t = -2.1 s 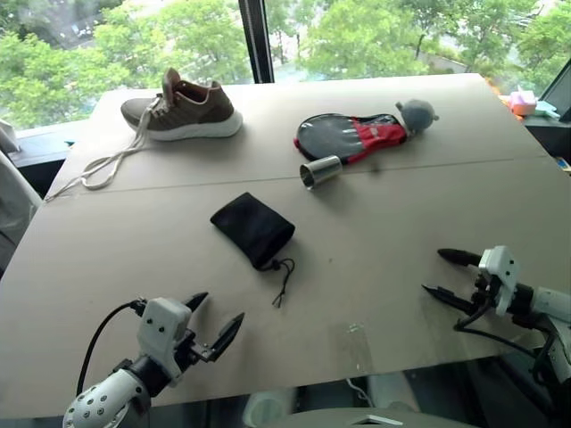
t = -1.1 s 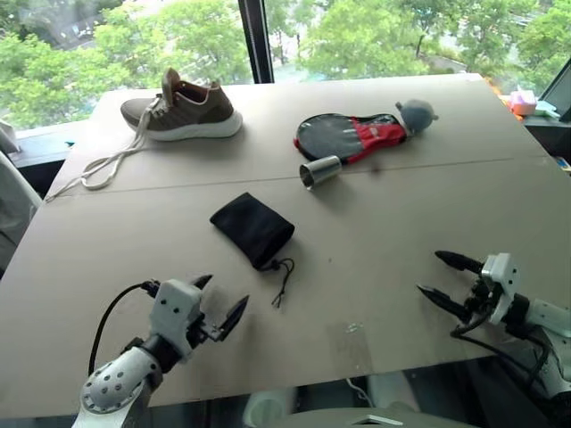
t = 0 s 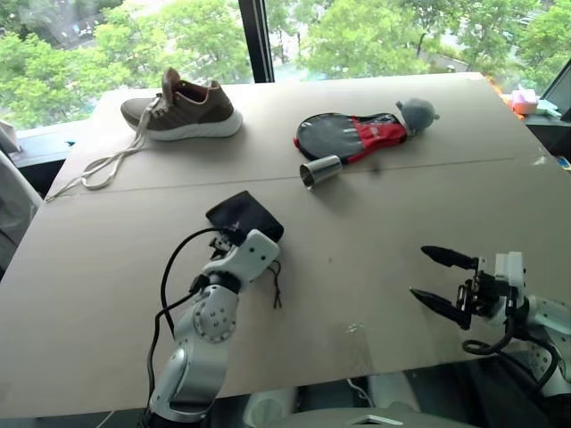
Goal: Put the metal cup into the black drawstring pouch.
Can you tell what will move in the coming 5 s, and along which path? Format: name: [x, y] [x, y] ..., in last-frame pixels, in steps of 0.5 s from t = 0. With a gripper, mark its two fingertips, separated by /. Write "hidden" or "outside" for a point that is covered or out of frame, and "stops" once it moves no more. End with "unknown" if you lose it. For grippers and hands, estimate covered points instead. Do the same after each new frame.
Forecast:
black drawstring pouch: [245, 226] [231, 224] [201, 199] [189, 191] [197, 186] [233, 176] [261, 163] [273, 155] [279, 159] [283, 147] [287, 136]
metal cup: [320, 171] [320, 171] [318, 171] [314, 169] [315, 161] [299, 175] [297, 200] [303, 168] hidden hidden hidden
left gripper: [237, 223]/[256, 234] [219, 218]/[231, 223] [190, 192]/[197, 195] [176, 185]/[184, 188] [184, 181]/[192, 184] [231, 177]/[237, 180] [273, 174]/[278, 178] [291, 176]/[295, 181] [306, 171]/[310, 177] [310, 166]/[315, 172] [315, 161]/[319, 167]
right gripper: [421, 248]/[410, 289] [418, 235]/[402, 274] [338, 163]/[311, 179] [317, 168]/[305, 175] [326, 166]/[319, 171] [314, 181]/[307, 188] [308, 200]/[302, 207] [313, 168]/[308, 175] [312, 155]/[306, 161] [315, 141]/[309, 148] [319, 128]/[311, 134]

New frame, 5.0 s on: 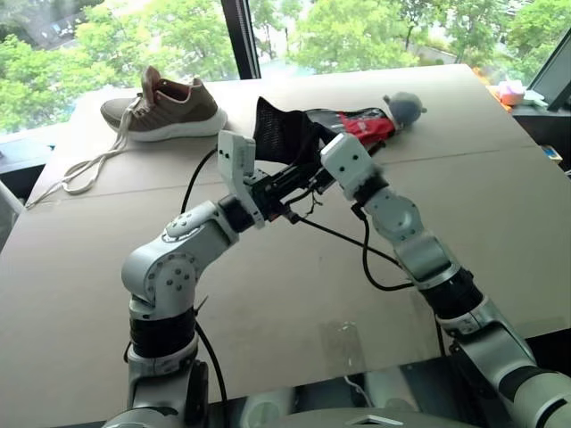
black drawstring pouch: [287, 136] [294, 141] [293, 138] [294, 144] [304, 154] [312, 170] [308, 172] [302, 169] [295, 166] [295, 166] [287, 159]
left gripper: [315, 161]/[319, 167] [321, 160]/[326, 165] [321, 159]/[326, 164] [327, 151]/[332, 156] [334, 160]/[338, 166] [334, 159]/[338, 164] [319, 153]/[324, 158] [305, 151]/[309, 156] [290, 150]/[294, 154] [288, 149]/[293, 154] [277, 133]/[284, 136]
right gripper: [319, 128]/[311, 134] [319, 150]/[313, 157] [319, 135]/[312, 141] [317, 152]/[310, 159] [324, 154]/[318, 161] [321, 169]/[316, 177] [318, 183]/[312, 190] [313, 197]/[305, 204] [309, 211]/[299, 218] [300, 198]/[291, 205] [320, 167]/[315, 171]

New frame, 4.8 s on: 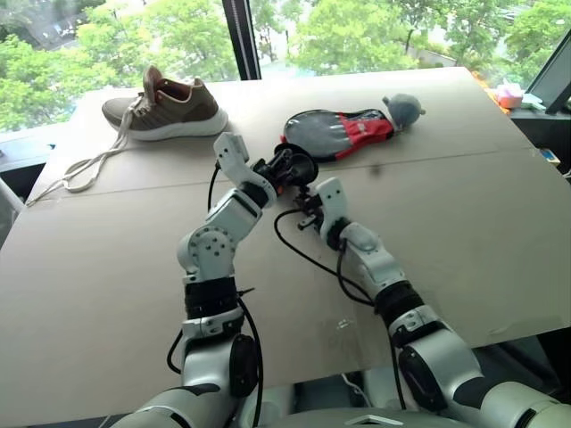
black drawstring pouch: [295, 166] [274, 150] [298, 156] [322, 163] [309, 156] [317, 162] [314, 177] [317, 187] hidden [337, 184] [335, 184]
left gripper: [287, 149]/[292, 153] [262, 109]/[271, 111] [285, 97]/[299, 108] [307, 85]/[327, 105] [314, 69]/[333, 88] [320, 73]/[331, 83] [320, 114]/[328, 120] [330, 137]/[337, 143] [300, 165]/[322, 178] [220, 182]/[250, 190] [220, 225]/[251, 240]
right gripper: [301, 195]/[295, 199] [350, 124]/[344, 128] [337, 75]/[331, 82] [324, 26]/[318, 36] [316, 20]/[311, 31] [312, 24]/[307, 34] [362, 5]/[357, 7] [392, 0]/[387, 0] [355, 23]/[349, 29] [357, 104]/[340, 123] [396, 209]/[379, 232]

